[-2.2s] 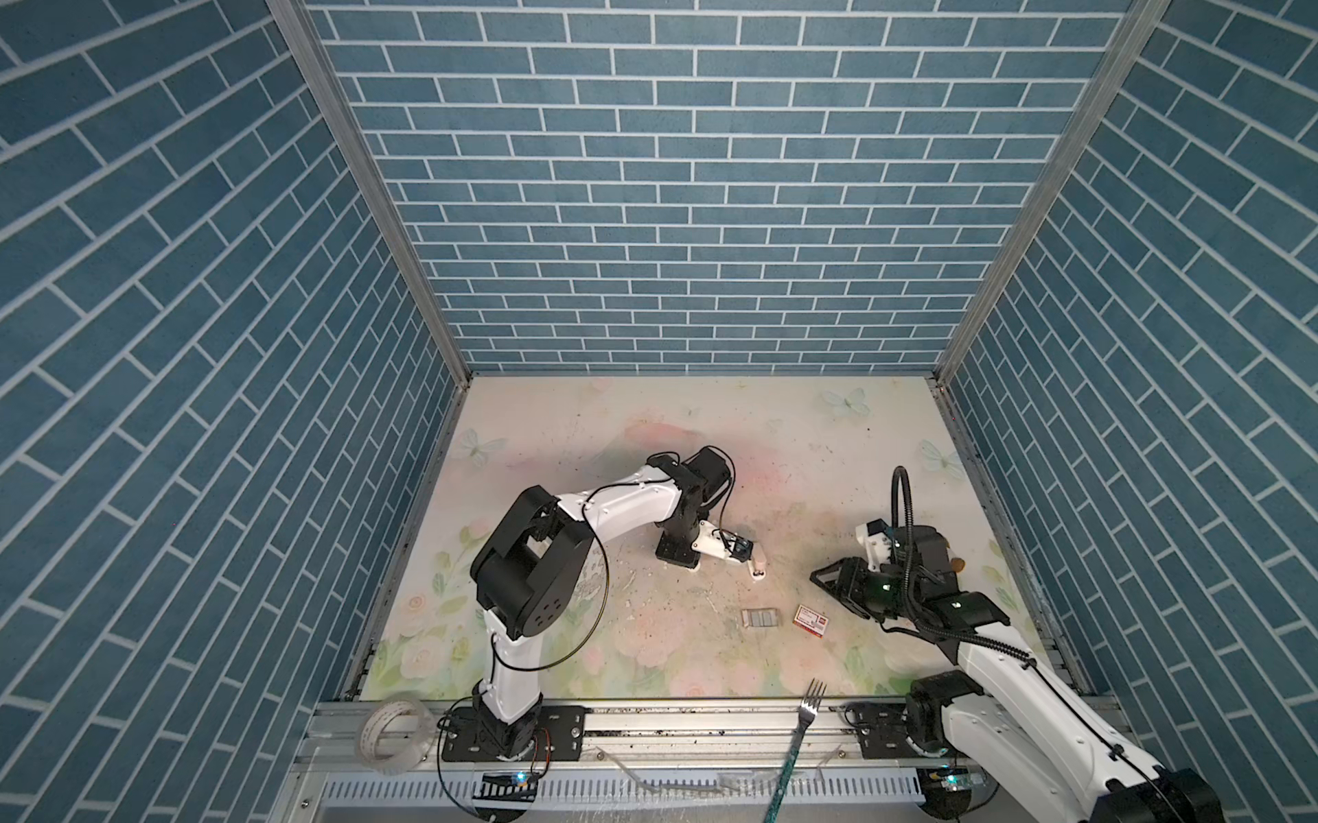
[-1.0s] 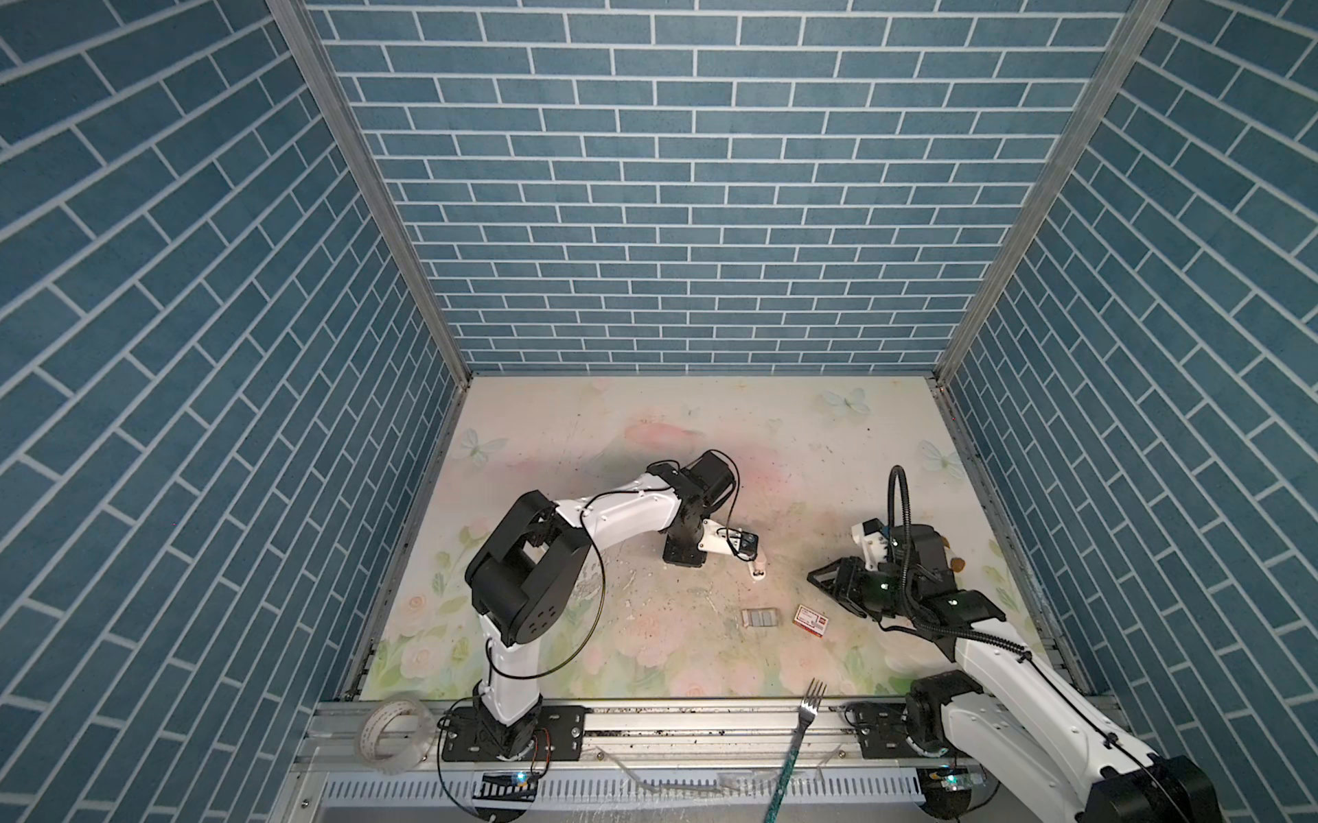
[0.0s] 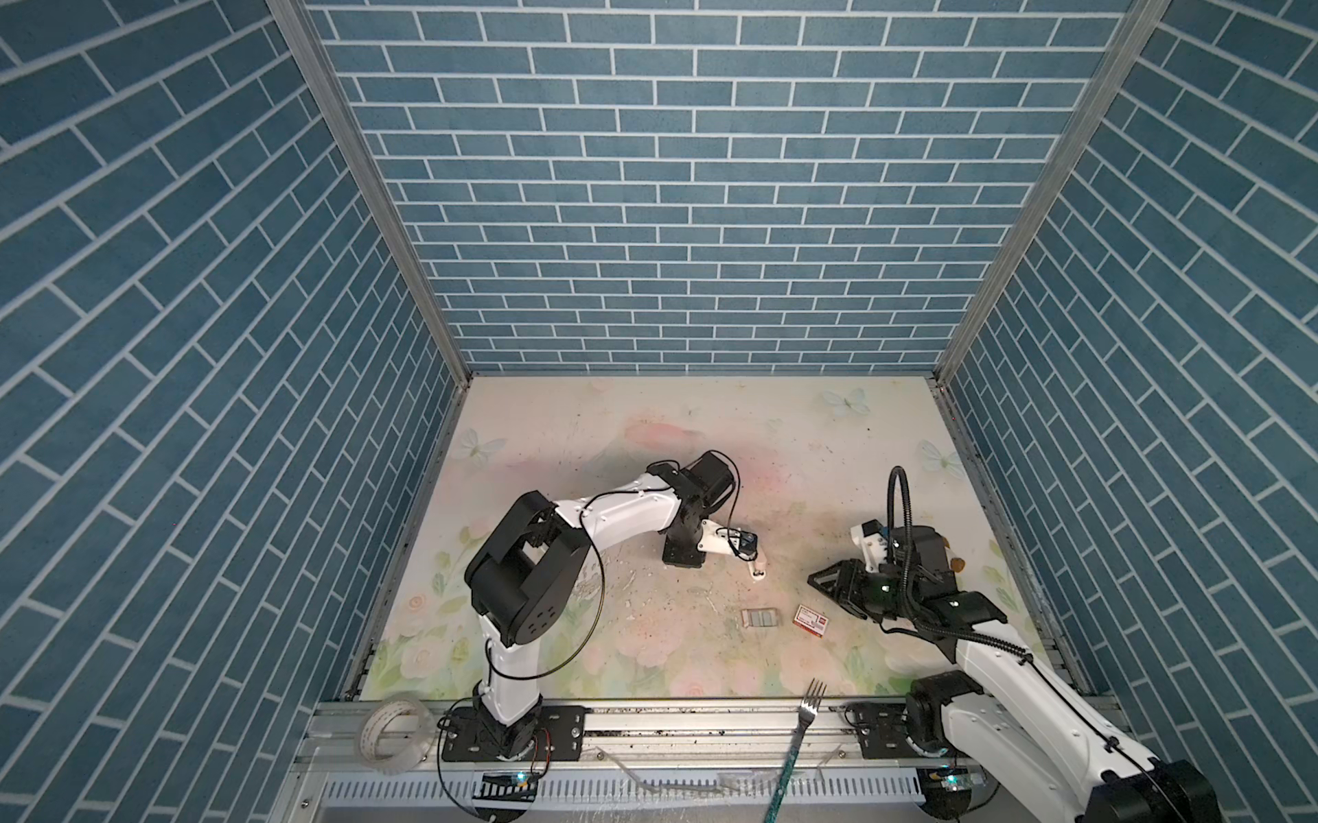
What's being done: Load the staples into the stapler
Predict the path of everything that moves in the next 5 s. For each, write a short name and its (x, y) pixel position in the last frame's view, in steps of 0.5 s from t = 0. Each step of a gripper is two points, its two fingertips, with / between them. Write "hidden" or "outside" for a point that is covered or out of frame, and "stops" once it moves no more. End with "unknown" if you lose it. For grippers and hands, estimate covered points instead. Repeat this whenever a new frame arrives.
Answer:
beige mini stapler: hidden (694, 551) (706, 548) (718, 543) (722, 539) (727, 532) (732, 527) (734, 528) (742, 536) (757, 543) (766, 543)
robot's left gripper: (695, 550)/(693, 561) (701, 540)/(701, 552) (716, 532)/(717, 545) (727, 527)/(729, 539) (731, 522)/(733, 534) (739, 510)/(743, 523) (752, 494)/(756, 506) (753, 495)/(758, 506) (760, 518)/(762, 529) (774, 522)/(775, 531) (785, 517)/(786, 524)
robot's right gripper: (809, 579)/(819, 587) (802, 550)/(811, 557) (760, 538)/(768, 543) (737, 530)/(744, 534) (738, 530)/(744, 534) (738, 532)/(745, 535) (733, 530)/(740, 534) (744, 538)/(755, 544) (775, 551)/(784, 549) (767, 545)/(772, 541) (762, 544)/(766, 540)

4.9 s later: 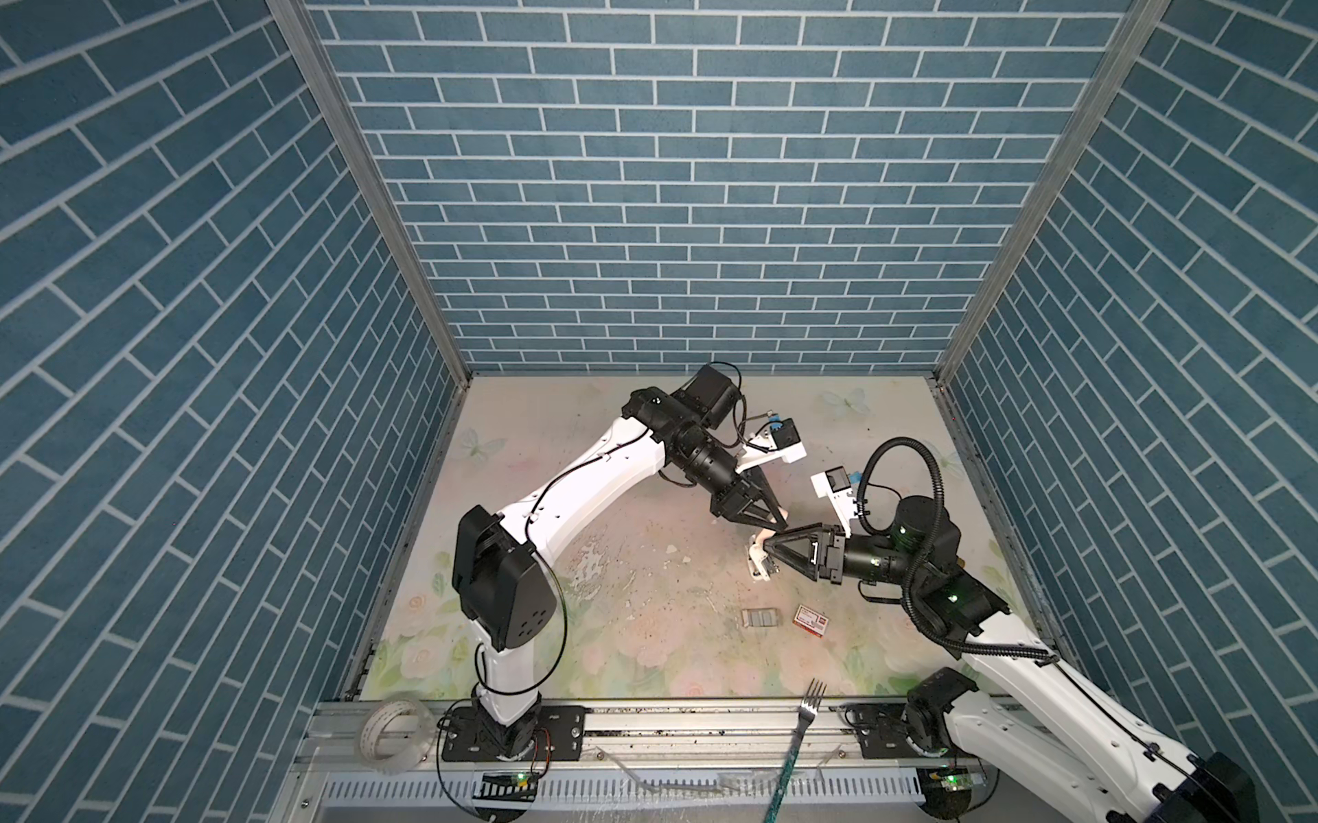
beige mini stapler: (764, 543) (774, 543) (774, 541) (784, 542) (797, 542) (809, 543) stops
robot's left gripper: (782, 519)/(783, 527) (788, 516)/(790, 523) (788, 512)/(789, 519) (780, 499)/(786, 514) (697, 456)/(711, 475) (671, 471)/(686, 495) (672, 475)/(686, 499) (673, 479)/(687, 503) (676, 481)/(690, 508) (718, 501)/(723, 532) (759, 535)/(751, 561)
robot's right gripper: (764, 544)/(768, 539) (756, 540)/(760, 537) (755, 537)/(756, 533) (751, 535)/(755, 534) (771, 536)/(781, 537) (797, 540)/(811, 540) (800, 545)/(814, 544) (796, 544)/(817, 543) (799, 544)/(823, 543) (805, 562)/(824, 564) (828, 602)/(845, 609)

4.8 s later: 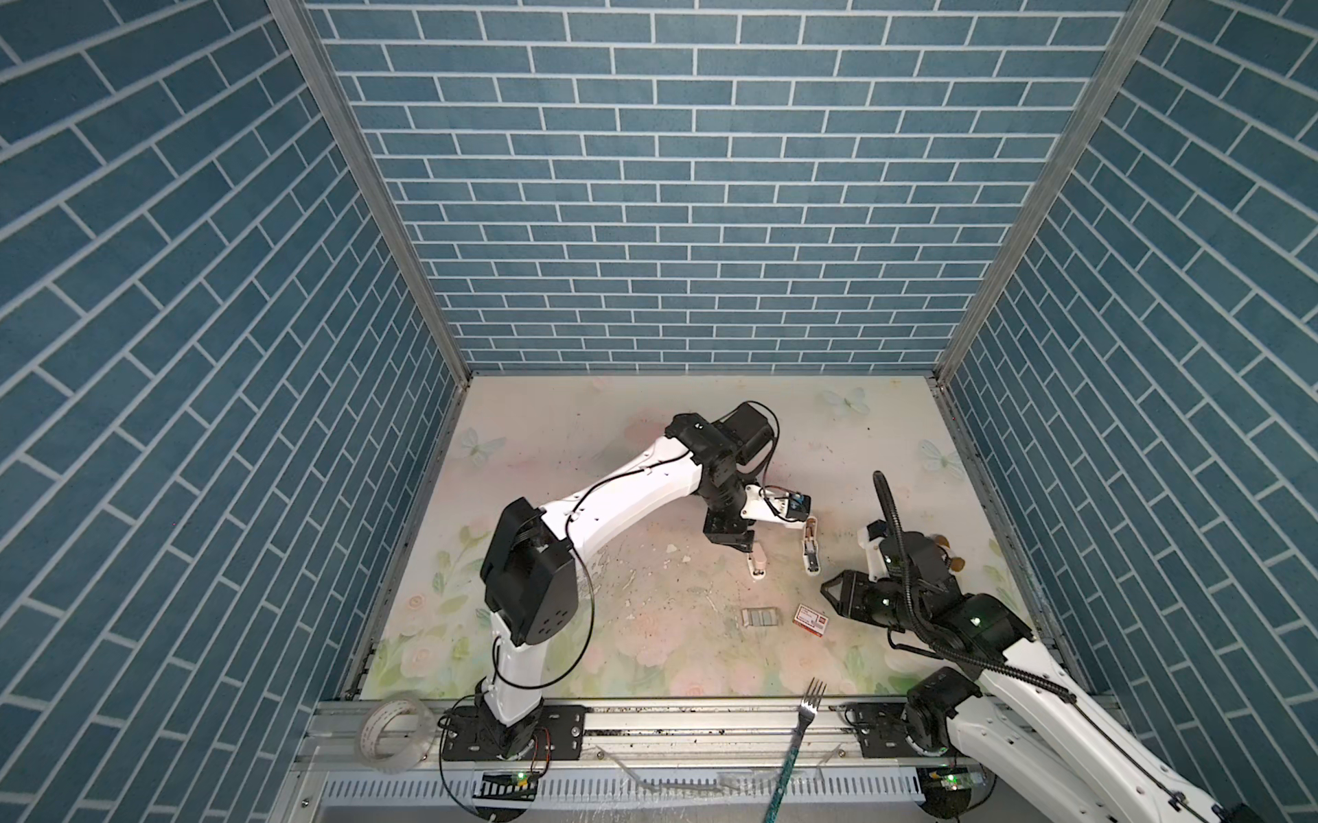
pink mini stapler: (756, 560) (756, 560) (756, 560) (756, 560) (756, 560) (756, 560) (756, 561) (753, 553) (732, 556) stops
robot's left gripper: (751, 522)/(747, 551) (760, 544)/(747, 568) (770, 546)/(752, 567) (766, 553)/(750, 570) (760, 557)/(751, 567) (763, 556)/(753, 570) (762, 559)/(756, 568) (762, 554)/(758, 565) (736, 533)/(735, 547) (726, 543)/(727, 556) (738, 532)/(740, 545)
robot's right gripper: (822, 589)/(840, 594) (831, 609)/(847, 618) (833, 616)/(849, 625) (831, 617)/(847, 627) (830, 615)/(846, 624) (828, 613)/(844, 622) (828, 613)/(844, 622) (821, 604)/(835, 612) (780, 561)/(791, 567) (754, 543)/(761, 547) (750, 545)/(757, 550)

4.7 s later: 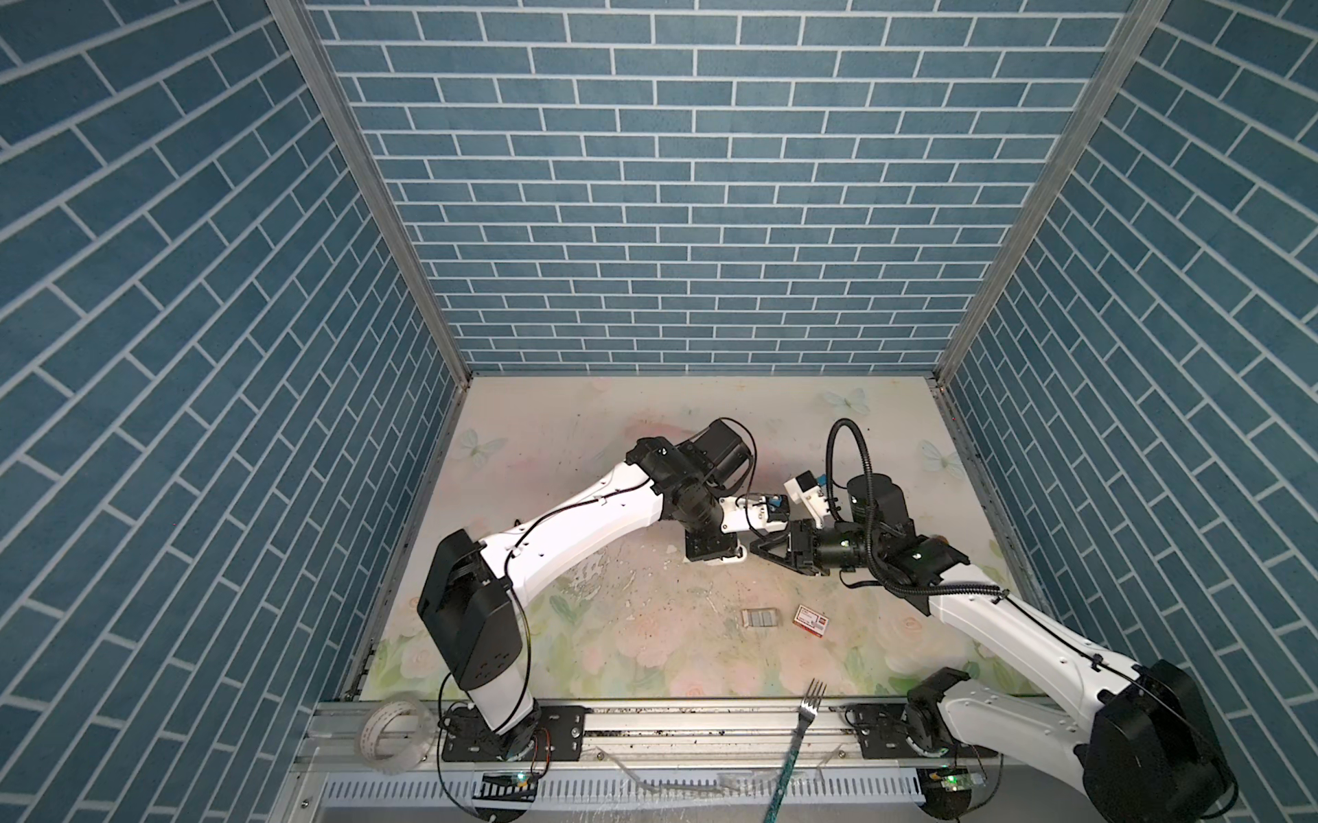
pink mini stapler: (727, 558) (730, 554) (731, 549) (737, 543) (743, 537) (742, 536) (756, 539) stops
robot's left gripper: (729, 541)/(731, 554) (739, 533)/(740, 546) (739, 532)/(741, 545) (748, 521)/(751, 534) (761, 516)/(764, 528) (750, 503)/(753, 513) (769, 512)/(771, 520) (776, 512)/(778, 519) (775, 513)/(777, 519) (760, 502)/(767, 518) (654, 449)/(674, 471)

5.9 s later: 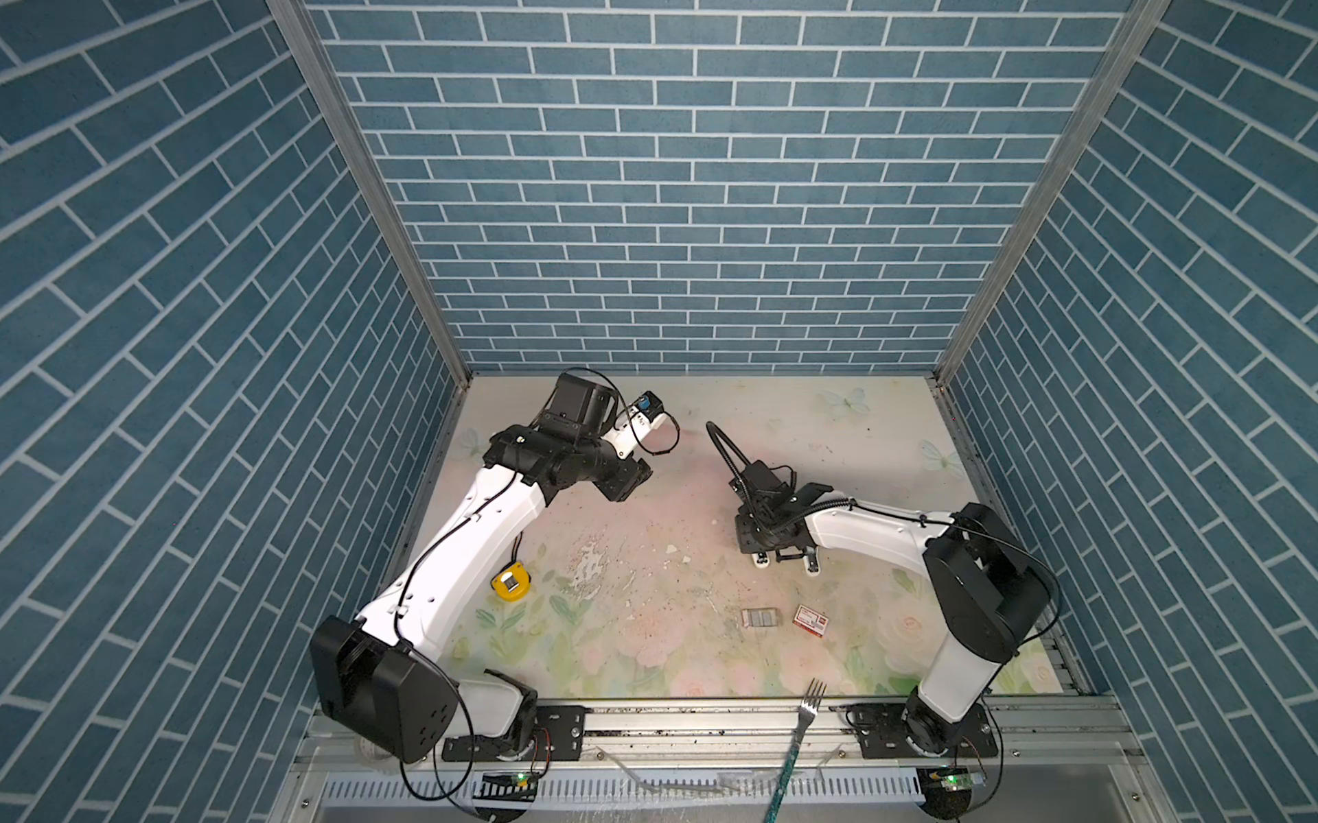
robot's right gripper: (746, 536)/(760, 534) (746, 540)/(760, 538) (743, 541)/(763, 539) (746, 543)/(768, 541) (761, 560)/(780, 558) (757, 607)/(771, 604) (755, 615)/(766, 613) stops

